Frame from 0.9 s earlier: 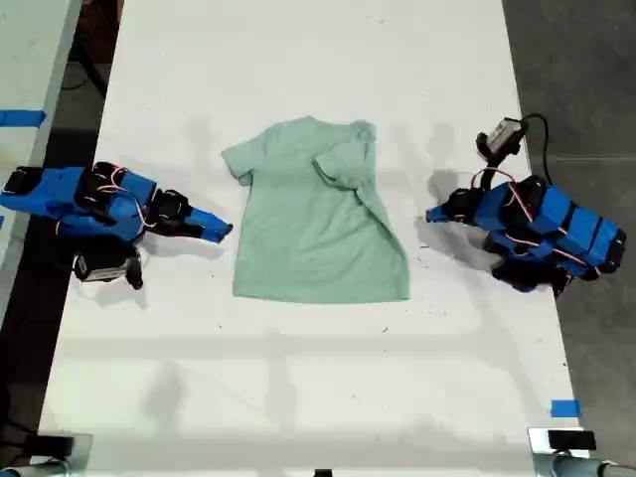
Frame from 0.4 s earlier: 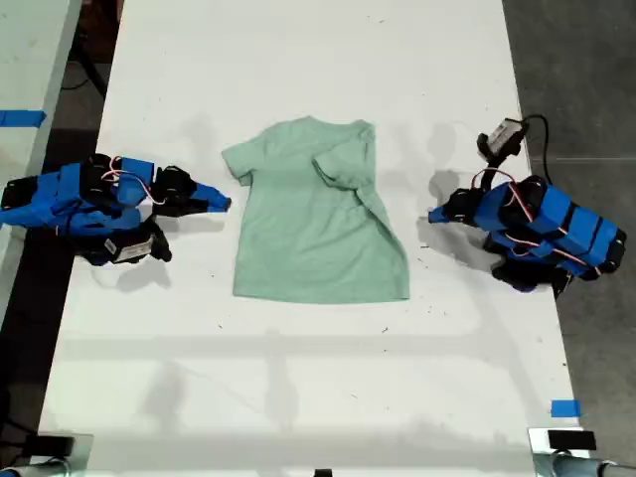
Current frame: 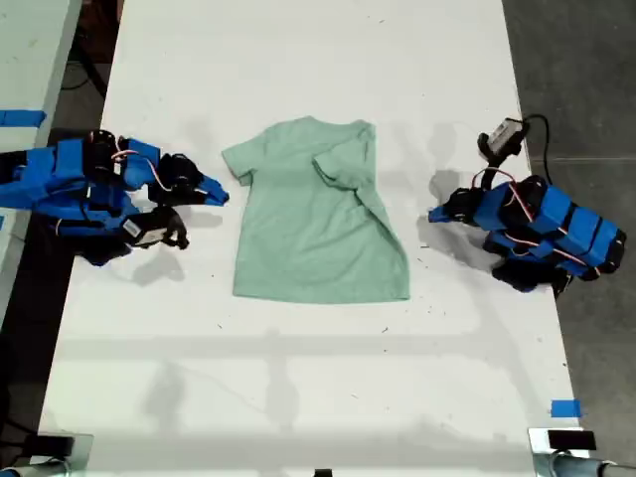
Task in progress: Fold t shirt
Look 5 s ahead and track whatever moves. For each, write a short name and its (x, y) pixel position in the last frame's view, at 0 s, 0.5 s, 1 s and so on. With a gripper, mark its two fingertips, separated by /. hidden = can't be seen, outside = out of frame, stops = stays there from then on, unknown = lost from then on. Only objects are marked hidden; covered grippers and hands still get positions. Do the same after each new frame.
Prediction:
green t-shirt: (315, 215) (315, 215) (315, 215) (313, 215) (314, 220) (317, 224) stops
robot's left gripper: (228, 201)/(228, 201) (242, 157)/(264, 152) (226, 161)/(248, 155) (229, 171)/(233, 170) (245, 157)/(246, 157) (286, 153)/(287, 153) (300, 190)/(308, 191) (302, 173)/(325, 174) (273, 124)/(286, 119) (231, 173)/(231, 173) (232, 164)/(232, 164)

